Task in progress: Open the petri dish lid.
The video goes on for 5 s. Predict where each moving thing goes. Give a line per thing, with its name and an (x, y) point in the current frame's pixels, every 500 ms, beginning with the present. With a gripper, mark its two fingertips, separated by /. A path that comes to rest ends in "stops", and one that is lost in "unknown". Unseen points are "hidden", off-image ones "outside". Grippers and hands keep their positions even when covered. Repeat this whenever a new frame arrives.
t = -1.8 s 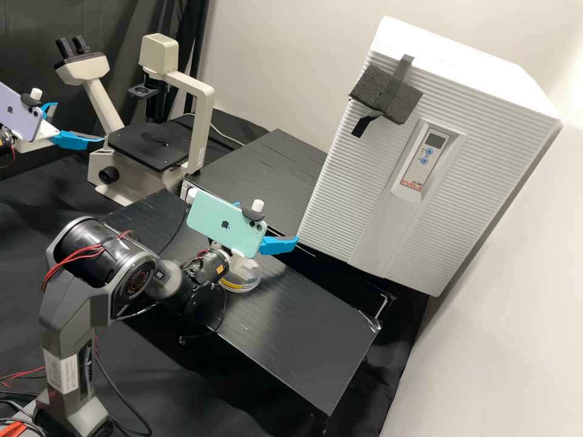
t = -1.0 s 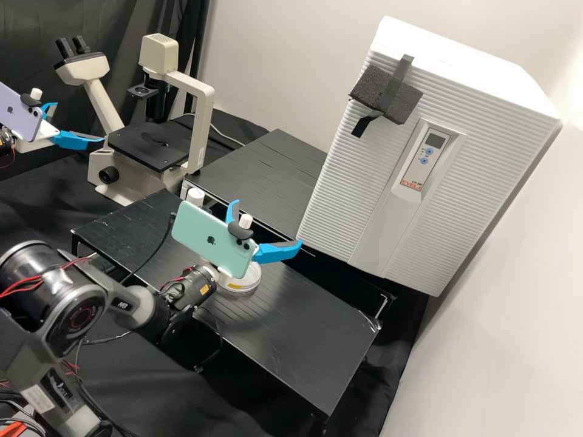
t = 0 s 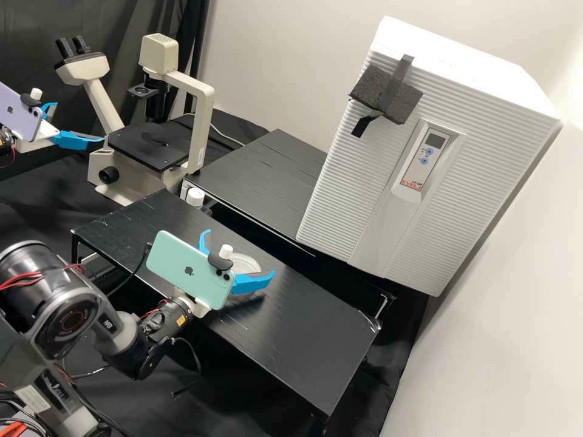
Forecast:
robot's right gripper: (269, 276)/(208, 235) (271, 280)/(211, 239) (270, 272)/(208, 232) (268, 273)/(207, 234) (267, 278)/(207, 240) (261, 271)/(217, 243) (263, 274)/(219, 246) (263, 274)/(220, 246) (269, 281)/(210, 242) stops

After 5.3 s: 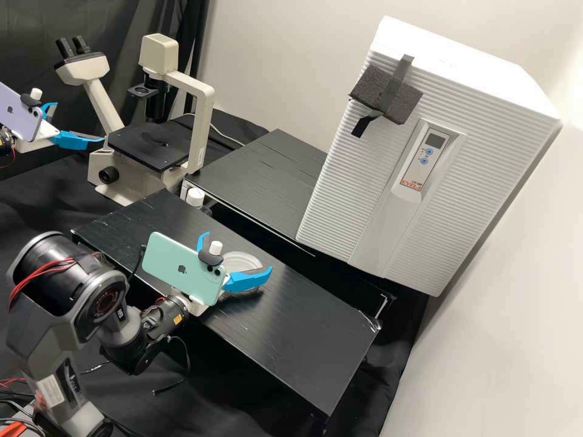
clear petri dish lid: (240, 271) (240, 271) (240, 269) (241, 270) (241, 270) (241, 270) (241, 270) (242, 270) (242, 269) (251, 269) (287, 297)
robot's right gripper: (266, 278)/(206, 241) (264, 278)/(204, 242) (265, 279)/(205, 243) (269, 280)/(210, 241) (270, 286)/(213, 245) (265, 281)/(222, 251) (265, 281)/(222, 250) (265, 281)/(222, 251) (264, 281)/(221, 250) (267, 278)/(225, 244) (302, 324)/(272, 272)

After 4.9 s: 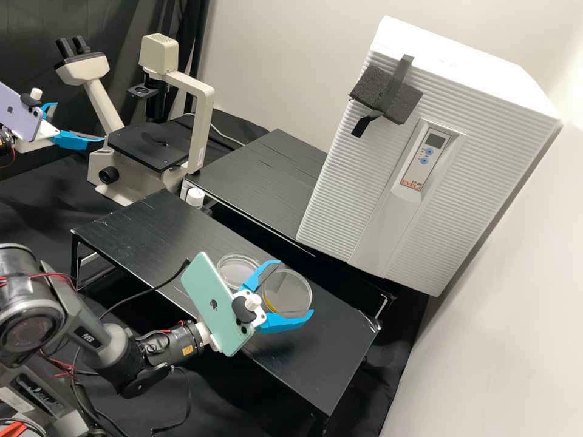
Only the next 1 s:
clear petri dish lid: (286, 294) (290, 306) (293, 319)
robot's right gripper: (300, 317)/(268, 266) (311, 349)/(274, 282) (309, 344)/(270, 278)

